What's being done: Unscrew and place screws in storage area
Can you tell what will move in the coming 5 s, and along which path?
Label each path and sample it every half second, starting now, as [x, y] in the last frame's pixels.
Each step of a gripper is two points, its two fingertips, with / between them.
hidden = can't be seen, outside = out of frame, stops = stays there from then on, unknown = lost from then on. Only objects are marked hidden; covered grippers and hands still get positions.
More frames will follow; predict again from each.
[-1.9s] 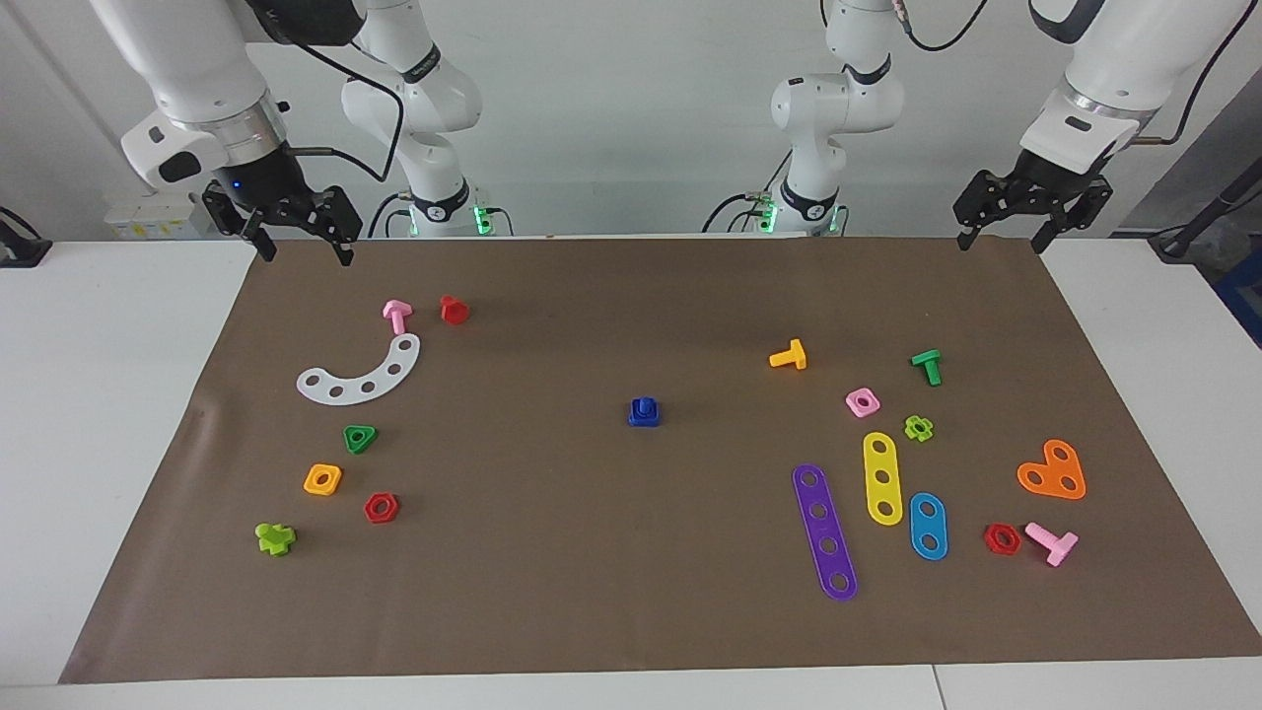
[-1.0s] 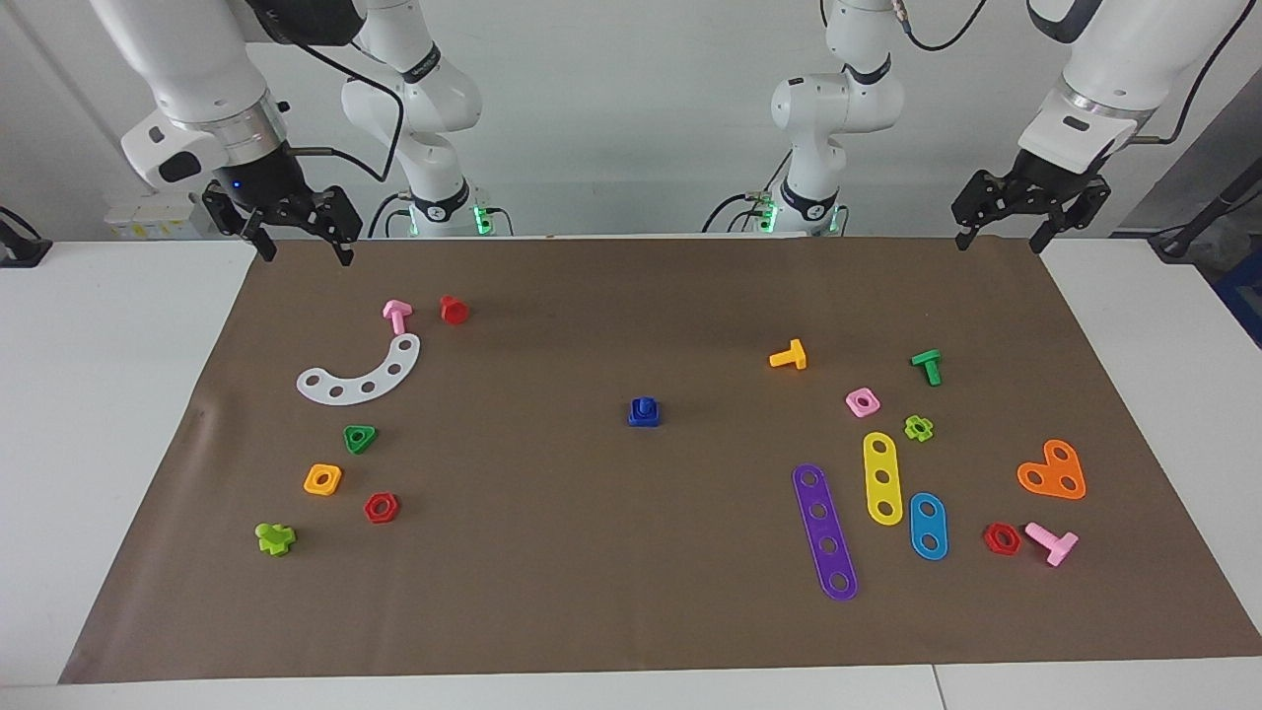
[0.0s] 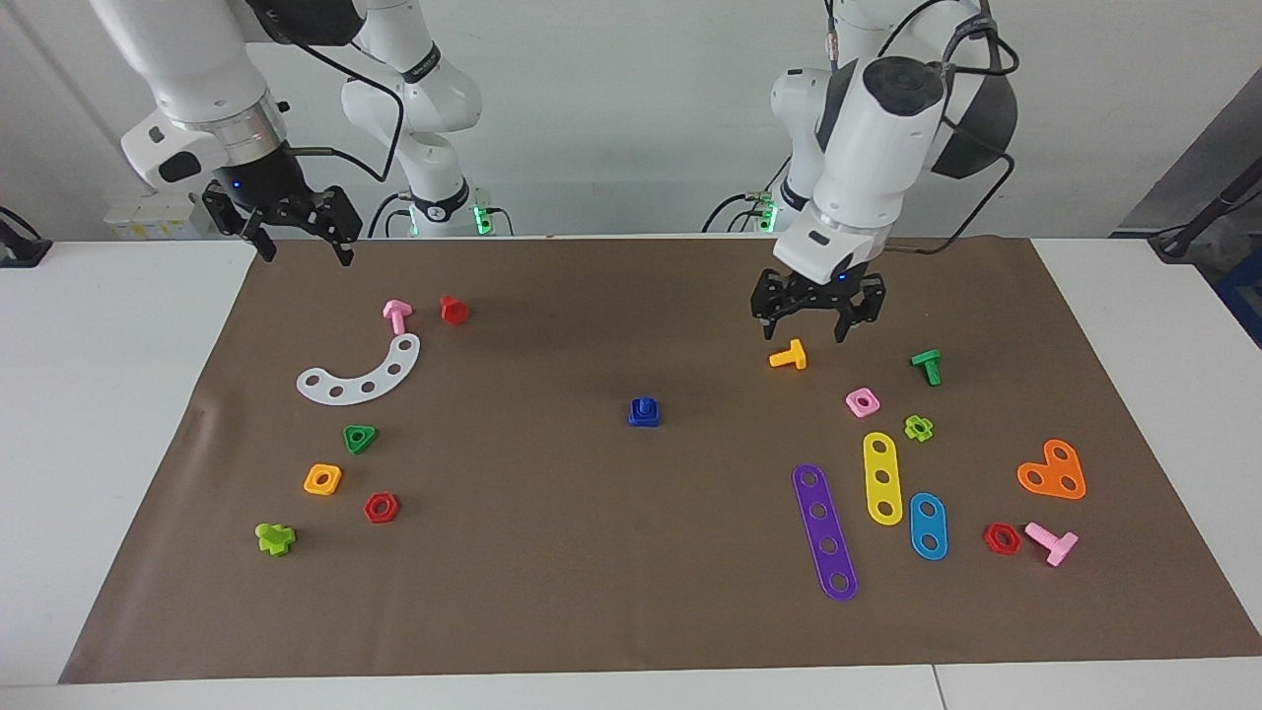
blue square nut: [643, 410] [643, 410] [643, 410] [643, 410] [643, 410] [643, 410] [644, 409] [651, 398] [706, 401] [808, 418] [826, 424]
robot's left gripper: [772, 335]/[837, 337] [679, 380]/[739, 380] [635, 404]/[691, 406] [626, 407]/[678, 410] [625, 408]/[674, 412] [632, 410]/[658, 412] [633, 409]/[658, 410] [636, 401]/[663, 402] [682, 396]/[709, 394] [800, 420]/[827, 417] [815, 424]/[840, 422]
robot's right gripper: [273, 255]/[345, 260] [273, 255]/[345, 260] [273, 255]/[345, 260] [273, 256]/[345, 260] [273, 256]/[345, 260] [273, 256]/[345, 260] [273, 256]/[345, 260] [273, 256]/[345, 261] [278, 258]/[350, 262] [382, 285]/[452, 289] [536, 340]/[601, 345]

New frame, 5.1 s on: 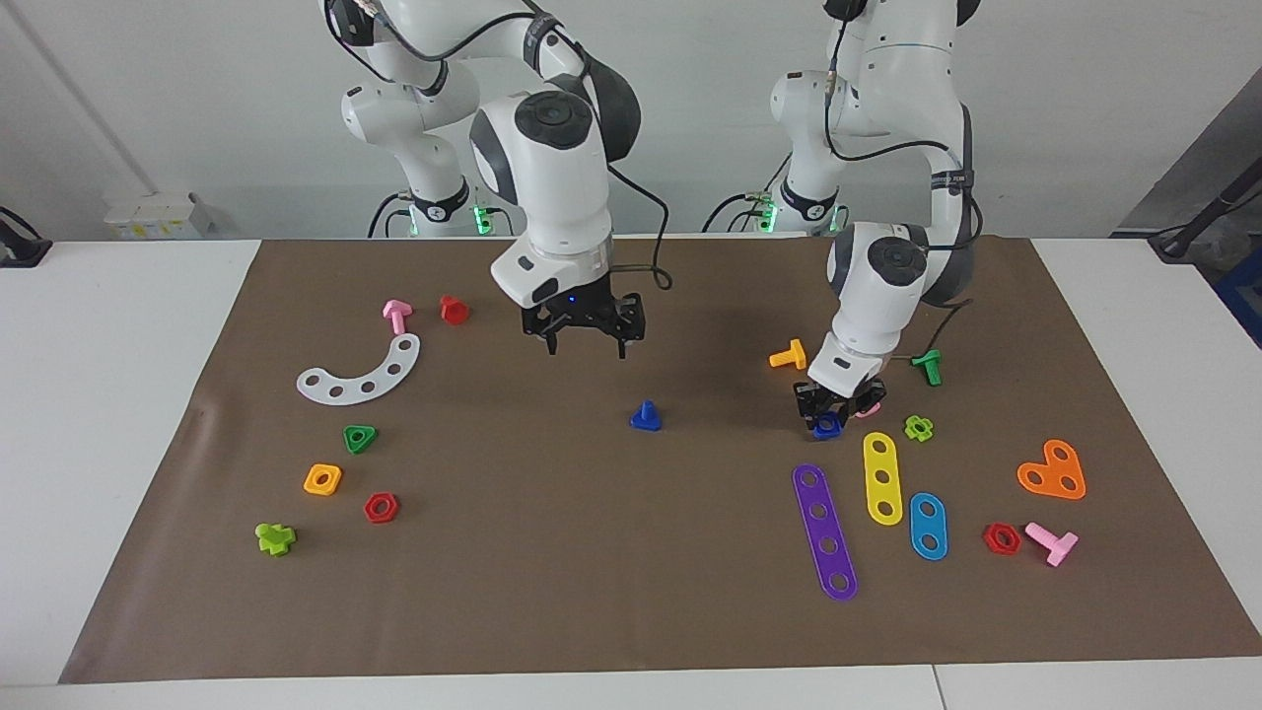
blue triangular-head screw: [645, 416] [645, 416] [645, 416] [645, 416] [645, 416] [645, 416] [645, 416] [640, 414] [603, 403] [484, 415] [420, 439]
robot's left gripper: [813, 425]/[838, 423] [800, 421]/[853, 420] [839, 394]/[898, 393] [944, 330]/[1013, 331] [982, 264]/[1054, 266] [972, 257]/[1042, 259] stops
robot's right gripper: [555, 350]/[618, 354] [604, 379]/[665, 379] [626, 407]/[682, 406] [626, 410]/[677, 410] [629, 414]/[669, 414] [636, 416]/[659, 416] [641, 416]/[654, 416] [641, 415]/[652, 415] [597, 398]/[609, 399] [469, 410]/[482, 412] [415, 436]/[426, 437]

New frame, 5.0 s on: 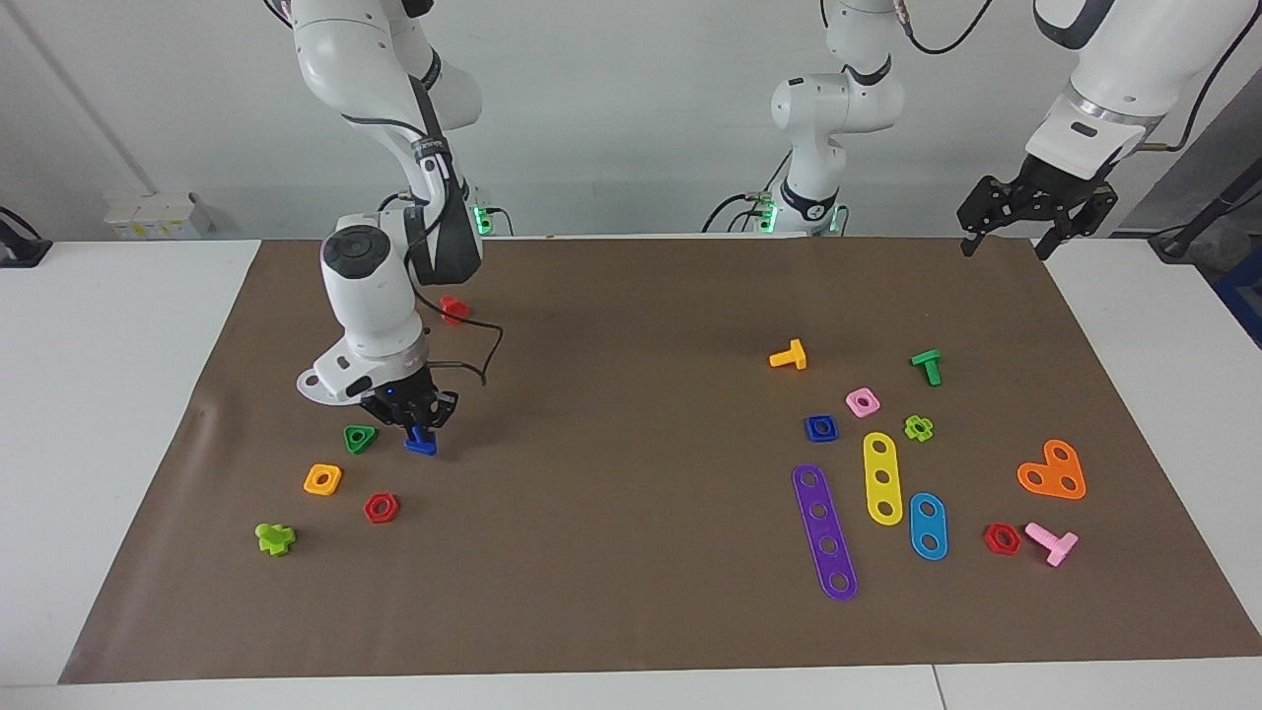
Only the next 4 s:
robot's right gripper: [416, 437]/[428, 438] [416, 433]/[427, 434] [405, 432]/[428, 434] [375, 418]/[432, 423] [302, 344]/[367, 354] [268, 262]/[339, 269] [258, 256]/[331, 259] [261, 245]/[335, 248] [267, 252]/[340, 255]

